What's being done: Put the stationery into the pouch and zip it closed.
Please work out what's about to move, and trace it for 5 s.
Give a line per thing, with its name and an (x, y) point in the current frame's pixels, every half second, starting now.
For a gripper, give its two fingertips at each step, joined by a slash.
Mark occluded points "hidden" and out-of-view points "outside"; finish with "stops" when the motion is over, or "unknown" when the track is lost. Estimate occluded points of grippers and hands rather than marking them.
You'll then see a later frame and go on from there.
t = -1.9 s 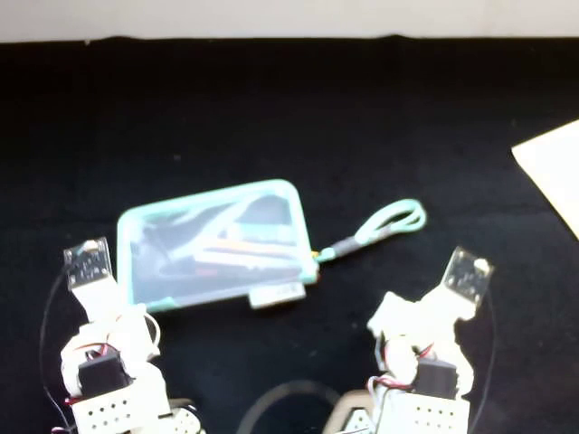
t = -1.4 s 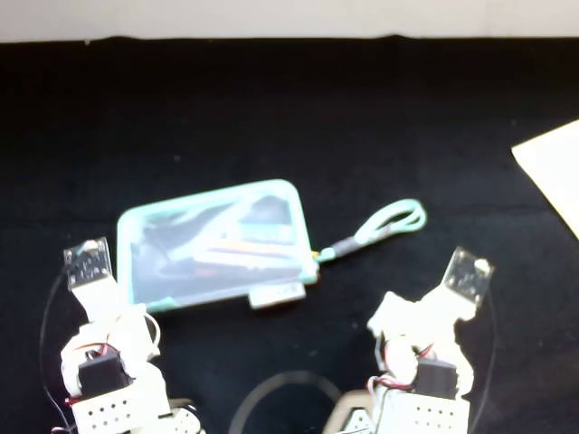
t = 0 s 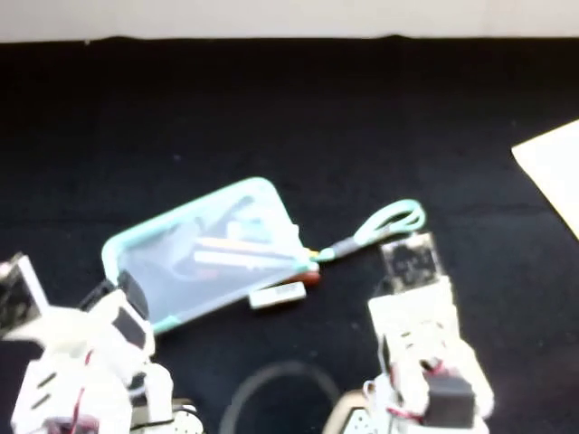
left gripper: (112, 278)/(124, 272) (114, 248)/(127, 245) (113, 242)/(126, 240) (120, 239)/(133, 236) stops
right gripper: (375, 288)/(384, 279) (398, 228)/(413, 223) (393, 210)/(421, 208) (396, 201)/(428, 199) (399, 198)/(433, 197) (400, 203)/(435, 203) (401, 211)/(435, 211) (401, 226)/(430, 228) (401, 225)/(423, 227) (401, 213)/(414, 213) (406, 147)/(416, 144)

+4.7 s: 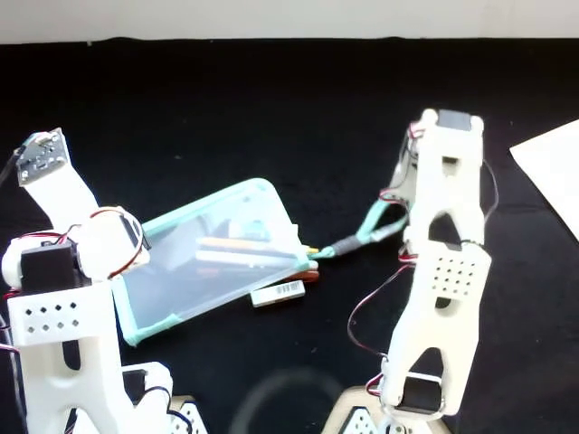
translucent mint zipper pouch: (207, 256) (223, 241) (249, 236) (243, 238) (278, 257) (305, 288) (293, 303) (269, 307) (237, 294) (204, 287) (200, 289)
black marker with brown caps: (258, 273) (260, 272) (260, 272) (260, 272) (299, 273) (326, 274) (326, 274) (326, 274) (326, 274) hidden hidden
white eraser: (278, 294) (278, 294) (278, 294) (278, 294) (290, 299) (298, 303) stops
left gripper: (119, 238)/(131, 234) (119, 238)/(131, 234) (119, 238)/(131, 234) (136, 236)/(149, 233) (144, 235)/(157, 232) (164, 233)/(177, 231) (162, 235)/(175, 232) (137, 240)/(150, 236) (104, 259)/(128, 249) (128, 250)/(143, 243) (141, 243)/(151, 238)
right gripper: (401, 208)/(411, 208) (410, 107)/(420, 102) (374, 94)/(385, 86) (363, 100)/(377, 88) (385, 106)/(404, 89) (369, 148)/(388, 125) (319, 155)/(337, 131) (274, 124)/(292, 101) (220, 100)/(239, 74) (157, 108)/(175, 88) (143, 119)/(161, 99)

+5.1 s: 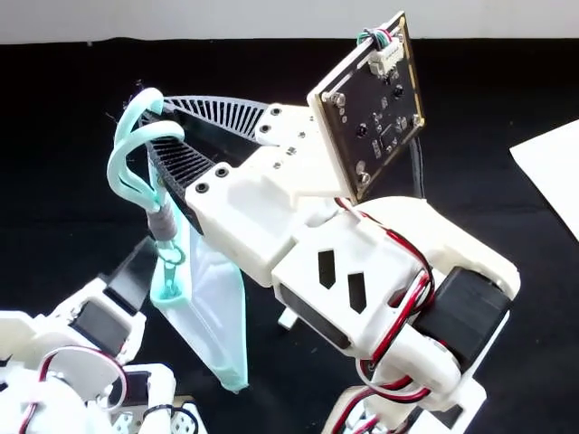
translucent mint zipper pouch: (200, 289) (208, 295) (209, 291) (195, 293) (173, 293) (169, 250) (169, 254) (177, 231) (199, 203) (215, 205) (215, 222)
left gripper: (142, 242)/(152, 238) (164, 245)/(175, 241) (171, 247)/(181, 243) (141, 265)/(152, 261) (125, 262)/(136, 261) (152, 199)/(162, 198) (146, 201)/(156, 202) (151, 160)/(162, 162) (169, 142)/(179, 145) (169, 175)/(211, 173) (175, 220)/(216, 211)
right gripper: (143, 121)/(160, 101) (144, 124)/(161, 104) (162, 114)/(179, 96) (168, 109)/(184, 93) (212, 115)/(228, 101) (229, 125)/(244, 109) (230, 124)/(245, 108) (318, 23)/(333, 8) (350, 25)/(365, 10) (356, 30)/(372, 15) (340, 37)/(355, 21)

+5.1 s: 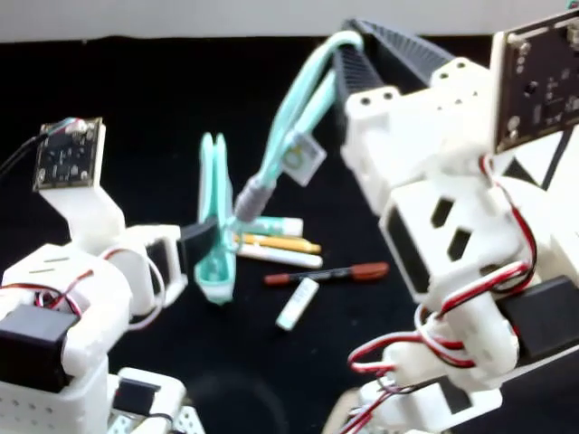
translucent mint zipper pouch: (215, 225) (193, 241) (170, 256) (169, 263) (199, 254) (229, 246) (231, 242) (192, 245) (198, 253) (204, 260) (204, 259)
left gripper: (176, 229)/(217, 219) (156, 240)/(203, 230) (135, 250)/(189, 242) (120, 256)/(179, 248) (113, 254)/(173, 245) (106, 252)/(167, 242) (89, 246)/(151, 232) (58, 233)/(119, 210) (70, 242)/(128, 219) (82, 251)/(138, 229) (79, 253)/(135, 230)
right gripper: (337, 39)/(352, 22) (300, 31)/(314, 16) (263, 23)/(277, 10) (234, 16)/(248, 5) (215, 11)/(232, 3) (197, 7)/(217, 1) (168, 10)/(187, 1) (124, 24)/(136, 2) stops

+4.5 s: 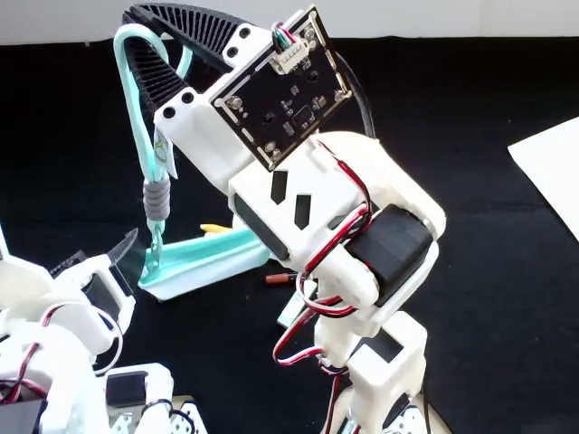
translucent mint zipper pouch: (204, 260) (204, 259) (203, 258) (202, 258) (197, 258) (189, 258) (182, 249) (166, 232) (163, 238) (159, 245) (157, 249)
left gripper: (82, 251)/(138, 229) (79, 253)/(135, 230) (75, 255)/(132, 232) (76, 259)/(132, 236) (87, 267)/(133, 250) (105, 261)/(117, 259) (96, 253)/(107, 251) (79, 244)/(90, 242) stops
right gripper: (123, 29)/(135, 8) (126, 27)/(138, 6) (129, 25)/(140, 4) (131, 22)/(142, 2) (130, 22)/(141, 1) (148, 25)/(160, 5) (261, 32)/(273, 16) (383, 44)/(397, 35) (364, 102)/(376, 95) (344, 160)/(355, 155) (333, 198)/(348, 193)

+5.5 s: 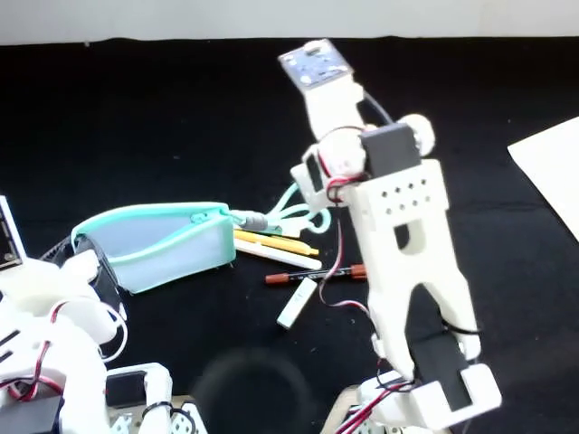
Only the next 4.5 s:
translucent mint zipper pouch: (155, 246) (139, 235) (120, 240) (112, 243) (104, 256) (117, 250) (134, 247) (148, 249) (144, 248) (134, 250)
left gripper: (72, 237)/(83, 235) (59, 220)/(71, 219) (40, 223)/(52, 223) (29, 227)/(41, 227) (19, 249)/(31, 248) (36, 240)/(48, 238) (54, 234)/(66, 232) (69, 235)/(82, 234) (66, 222)/(79, 222) (54, 225)/(66, 225)
right gripper: (305, 184)/(327, 175) (326, 183)/(354, 174) (274, 226)/(302, 211) (317, 221)/(342, 209) (324, 261)/(346, 247) (326, 269)/(346, 255) (325, 269)/(346, 254) (325, 268)/(346, 253) (318, 274)/(340, 260) (289, 296)/(314, 286)

